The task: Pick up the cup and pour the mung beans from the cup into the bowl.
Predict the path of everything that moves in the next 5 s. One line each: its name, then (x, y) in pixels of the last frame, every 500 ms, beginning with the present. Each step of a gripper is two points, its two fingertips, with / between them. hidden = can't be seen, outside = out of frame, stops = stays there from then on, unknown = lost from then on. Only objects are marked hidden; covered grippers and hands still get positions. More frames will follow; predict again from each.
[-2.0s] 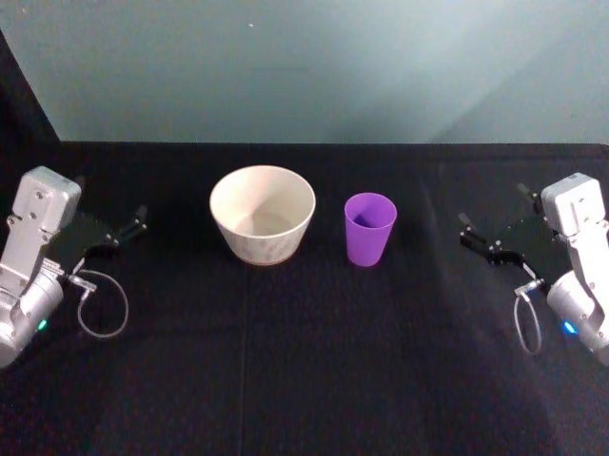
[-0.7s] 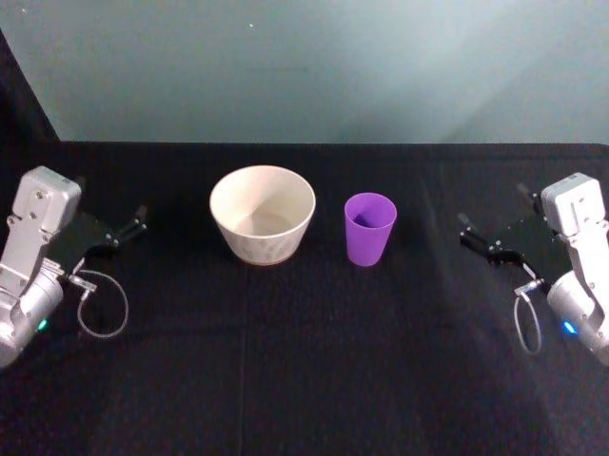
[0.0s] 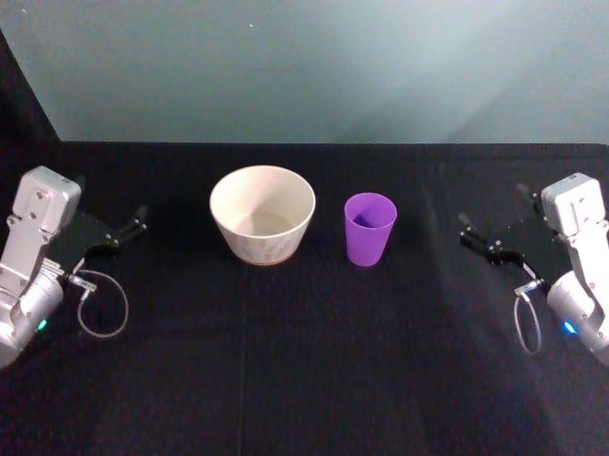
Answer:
robot's right gripper: (463, 221)/(518, 192) (463, 221)/(518, 192) (463, 221)/(518, 192) (463, 221)/(518, 192) (457, 227)/(511, 198) (403, 252)/(453, 220) (358, 252)/(405, 222) (342, 238)/(388, 212) (335, 226)/(380, 202) stops

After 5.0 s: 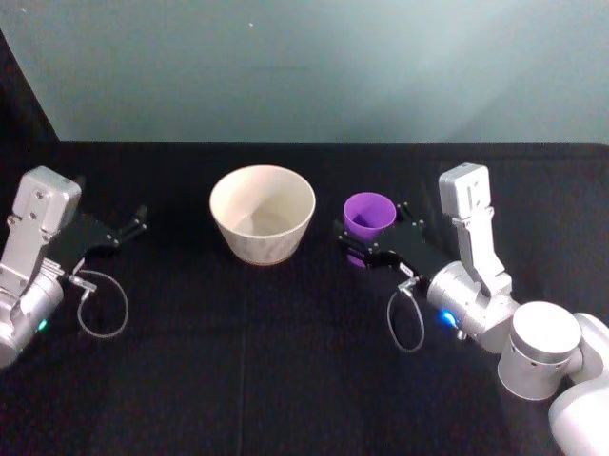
purple plastic cup: (367, 227) (364, 224) (386, 176) stops
robot's right gripper: (335, 229)/(380, 205) (338, 223)/(372, 204) (357, 176)/(394, 158) (359, 171)/(396, 153) stops

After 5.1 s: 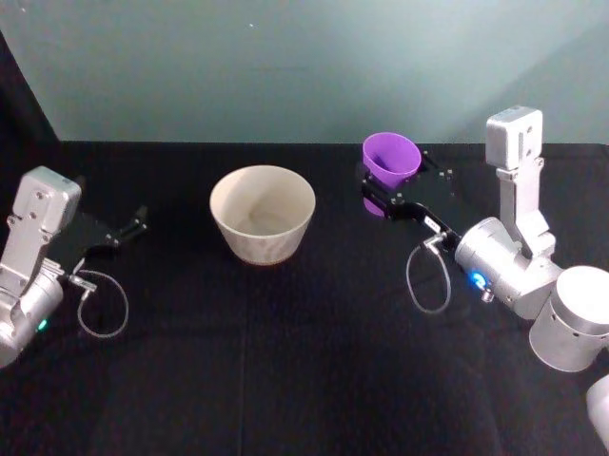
purple plastic cup: (388, 173) (385, 170) (381, 168) (364, 165) (343, 163) (324, 158) (315, 157) (308, 160) (302, 162) (295, 163) (290, 165)
robot's right gripper: (359, 172)/(396, 153) (359, 172)/(396, 153) (353, 170)/(390, 149) (337, 173)/(372, 144) (318, 174)/(345, 136) (306, 178)/(322, 135) (295, 178)/(306, 133) (292, 181)/(296, 137) (290, 182)/(288, 138) (285, 184)/(279, 142) (278, 185)/(270, 143)

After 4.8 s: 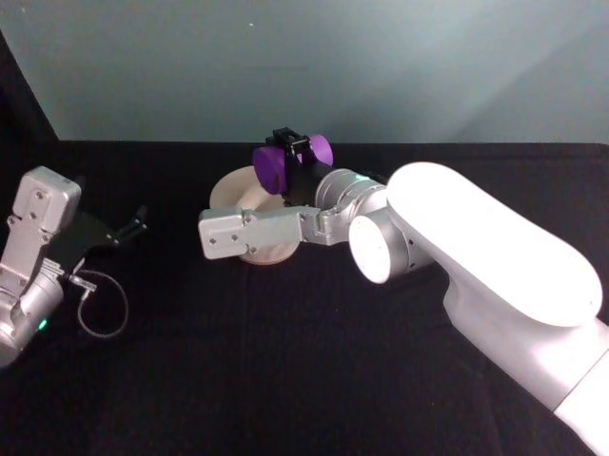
purple plastic cup: (290, 164) (290, 165) (290, 166) (289, 166) (288, 167) (286, 167) (286, 167) (285, 166) (285, 161) (290, 153) (300, 143)
green mung beans: (281, 180) (279, 182) (278, 184) (275, 187) (270, 196) (266, 208) (265, 214) (263, 219) stops
robot's right gripper: (280, 185)/(273, 143) (279, 186)/(270, 145) (283, 186)/(272, 146) (284, 186)/(272, 146) (281, 187)/(268, 148) (280, 188)/(267, 149) (281, 186)/(267, 148) (281, 187)/(264, 149) (284, 180)/(261, 146) (292, 176)/(262, 149) (288, 169)/(268, 133)

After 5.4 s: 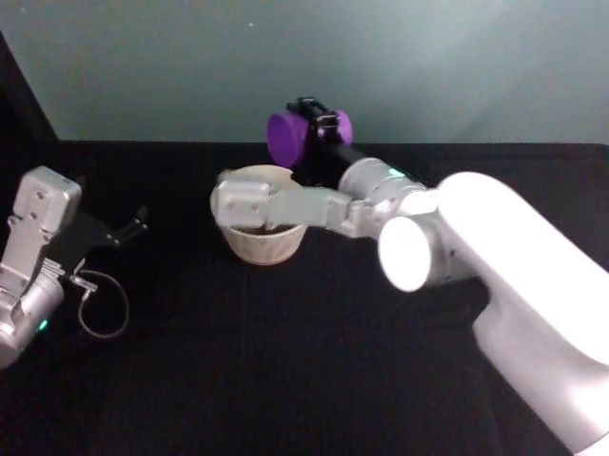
purple plastic cup: (307, 136) (335, 143) (358, 164) (370, 187) (373, 204) (372, 215) (371, 222) (371, 228) stops
robot's right gripper: (291, 154)/(296, 109) (309, 154)/(337, 114) (334, 170)/(370, 145) (344, 187)/(379, 170) (343, 204)/(377, 186) (349, 216)/(383, 198) (346, 220)/(380, 202) (338, 223)/(384, 199) (358, 175)/(408, 152) (416, 150)/(471, 133) (419, 187)/(471, 172)

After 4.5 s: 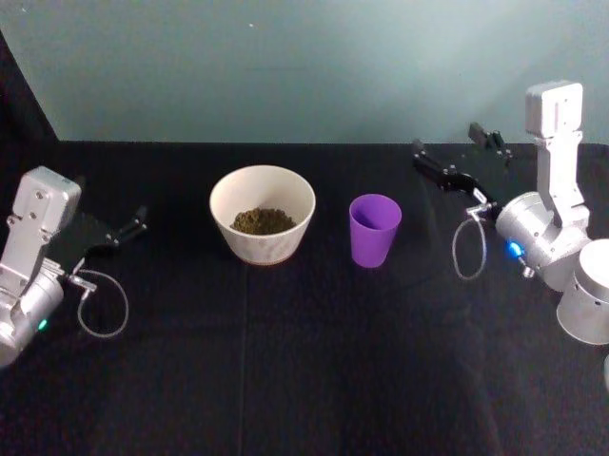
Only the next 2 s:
robot's right gripper: (416, 150)/(471, 133) (419, 187)/(471, 172) stops

